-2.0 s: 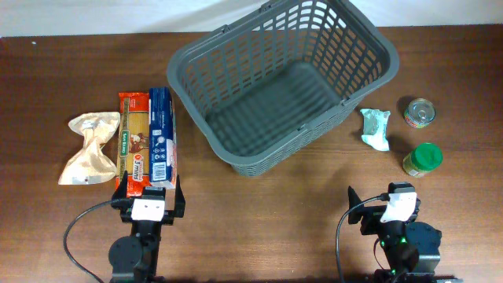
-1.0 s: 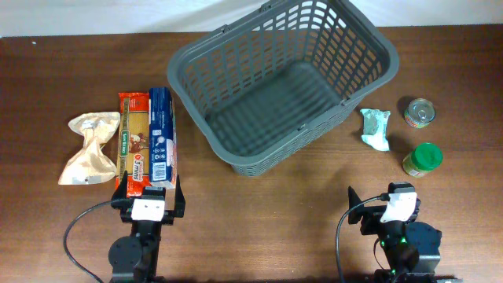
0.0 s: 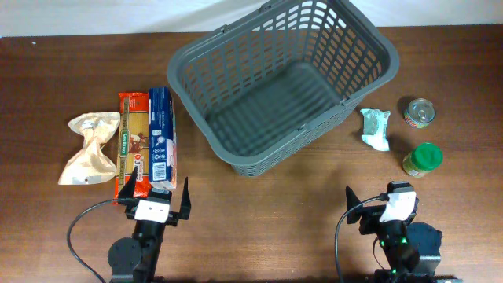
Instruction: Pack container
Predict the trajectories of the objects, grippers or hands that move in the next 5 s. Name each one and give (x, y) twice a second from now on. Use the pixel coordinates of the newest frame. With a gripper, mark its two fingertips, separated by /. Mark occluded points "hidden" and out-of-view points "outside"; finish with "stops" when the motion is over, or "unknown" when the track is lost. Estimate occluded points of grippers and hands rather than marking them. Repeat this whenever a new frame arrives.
grey plastic basket: (283, 85) (283, 85) (283, 85) (283, 85) (283, 85) (282, 84) (277, 78) (272, 72) (274, 62) stops
robot's left gripper: (141, 170)/(185, 177) (126, 162)/(173, 168) (71, 110)/(120, 111) (78, 101)/(121, 101) (81, 102)/(123, 102) stops
robot's right gripper: (349, 187)/(388, 183) (383, 170)/(429, 173) (390, 92)/(440, 96) (382, 4)/(428, 12) (357, 29)/(394, 32) (358, 37)/(383, 37) (363, 38)/(380, 38) (363, 47)/(378, 47) (359, 56)/(368, 56) (362, 72)/(367, 73) (356, 76)/(361, 78)

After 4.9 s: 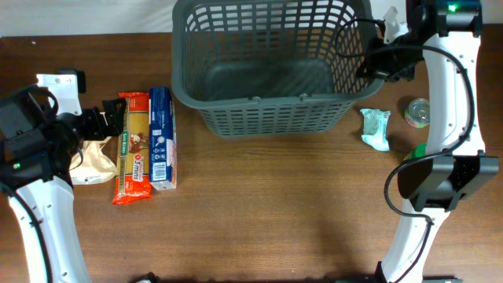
blue tissue multipack: (163, 138) (163, 138) (163, 138) (163, 138) (163, 138) (163, 138) (163, 138) (162, 139) (158, 132) (162, 94) (227, 41)
robot's left gripper: (82, 102)/(123, 102) (82, 102)/(123, 102) (82, 102)/(123, 102) (82, 102)/(123, 102) (82, 102)/(123, 102) (82, 102)/(123, 102) (121, 117)/(156, 116) (152, 135)/(179, 137) (160, 151)/(167, 152) (130, 89)/(136, 89) outside
robot's right gripper: (358, 76)/(363, 77) (353, 76)/(358, 78) (354, 76)/(359, 78) (355, 74)/(362, 76) (348, 60)/(381, 67) (460, 23)/outside outside (488, 78)/outside stops

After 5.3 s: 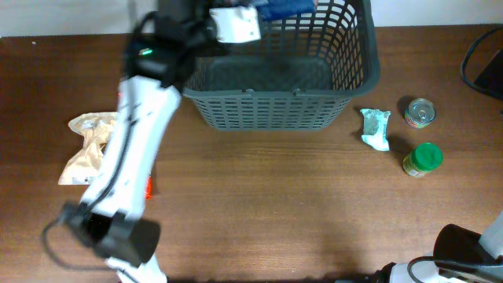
blue tissue multipack: (266, 9) (275, 46) (272, 62) stops
orange spaghetti packet: (134, 148) (134, 148) (134, 148) (134, 148) (134, 148) (134, 148) (132, 147) (130, 147) (130, 147) (128, 144) (123, 129)
robot's left gripper: (229, 7)/(230, 14) (257, 50)/(257, 55) (248, 16)/(258, 49) outside/(198, 9) (72, 84)/(108, 85) (125, 141)/(151, 139) (125, 151)/(149, 149) (120, 152)/(145, 150) (118, 150)/(145, 149) (129, 145)/(131, 145) (127, 134)/(128, 134)

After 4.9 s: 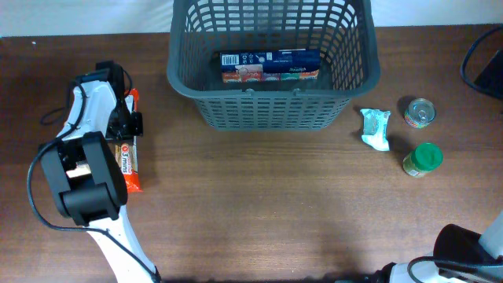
orange spaghetti packet: (127, 141) (166, 85) (249, 22) (269, 53) (275, 71) (273, 80) stops
crumpled beige pouch: (85, 150) (85, 150) (85, 150) (85, 150) (85, 150) (85, 150) (85, 150) (85, 150) (85, 150) (86, 149) (68, 105)
robot's left gripper: (129, 143)/(130, 143) (95, 42)/(97, 43) outside (262, 54)/(262, 56) (274, 65)/(275, 74) (258, 19)/(268, 42) (27, 2)/(68, 15) (53, 136)/(85, 135) (77, 147)/(101, 146) (93, 149)/(93, 149) (80, 132)/(80, 132)

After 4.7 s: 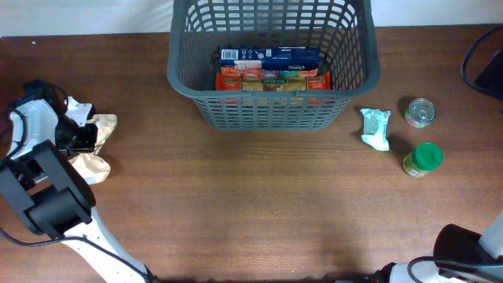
crumpled beige pouch: (86, 149) (51, 66) (142, 48) (265, 47) (294, 72) (288, 90) (282, 97) stops
robot's left gripper: (94, 151)/(94, 151) (44, 64)/(44, 64) outside (271, 32)/(271, 32) (295, 71)/(295, 71) (288, 86)/(288, 92) (276, 62)/(282, 84) outside (29, 58)/(84, 56) (40, 72)/(91, 67) (40, 72)/(91, 67)
robot's right gripper: (487, 80)/outside (487, 80)/outside (487, 80)/outside (487, 80)/outside (487, 80)/outside (487, 80)/outside (487, 80)/outside (487, 79)/outside (496, 53)/outside (432, 121)/(471, 144) (410, 144)/(444, 165)

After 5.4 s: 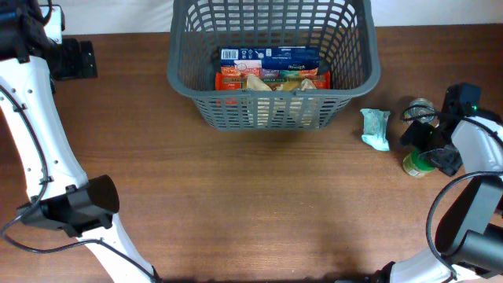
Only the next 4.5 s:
green-lidded jar: (423, 160) (421, 160) (419, 159) (441, 120) (402, 47) (331, 43) (313, 70) hidden hidden hidden
robot's right gripper: (406, 146)/(439, 167) (403, 149)/(435, 171) (411, 156)/(425, 166) (441, 113)/(458, 125) (396, 19)/(421, 22) (307, 41)/(327, 38) (307, 72)/(326, 69) (308, 83)/(330, 80) (307, 50)/(347, 45) (483, 4)/outside

